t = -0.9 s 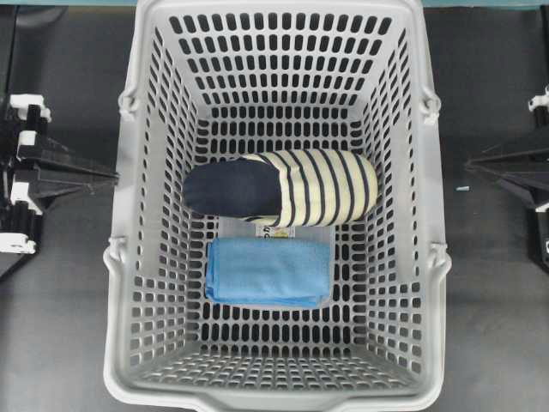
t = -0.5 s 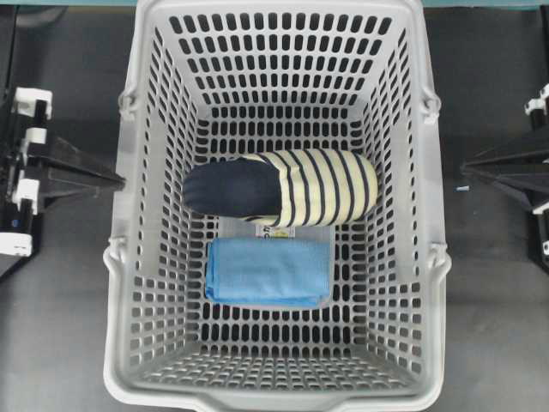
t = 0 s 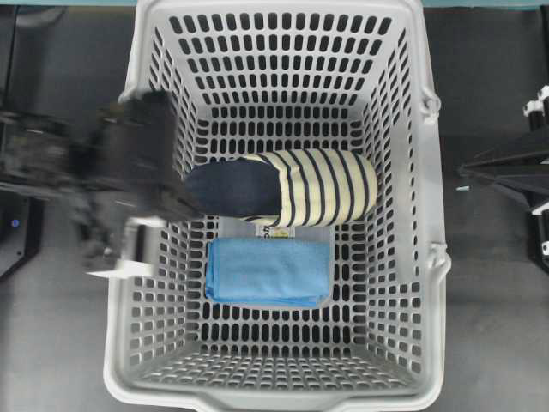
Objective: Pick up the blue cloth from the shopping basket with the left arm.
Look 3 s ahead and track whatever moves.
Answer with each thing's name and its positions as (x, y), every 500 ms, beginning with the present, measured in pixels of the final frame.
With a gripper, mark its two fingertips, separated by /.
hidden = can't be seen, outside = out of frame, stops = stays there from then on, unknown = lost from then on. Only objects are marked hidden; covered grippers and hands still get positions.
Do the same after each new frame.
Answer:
blue cloth: (268, 272) (268, 272) (268, 274) (268, 275) (268, 272) (269, 264) (270, 256)
left gripper: (193, 193)/(197, 216) (245, 198)/(244, 260) (261, 224)/(259, 277) (266, 246)/(264, 276) (267, 249)/(265, 263) (268, 236)/(266, 250) (270, 224)/(268, 238)
right gripper: (458, 166)/(458, 171) (460, 157)/(462, 177) (457, 144)/(462, 186) (454, 138)/(461, 192) stops

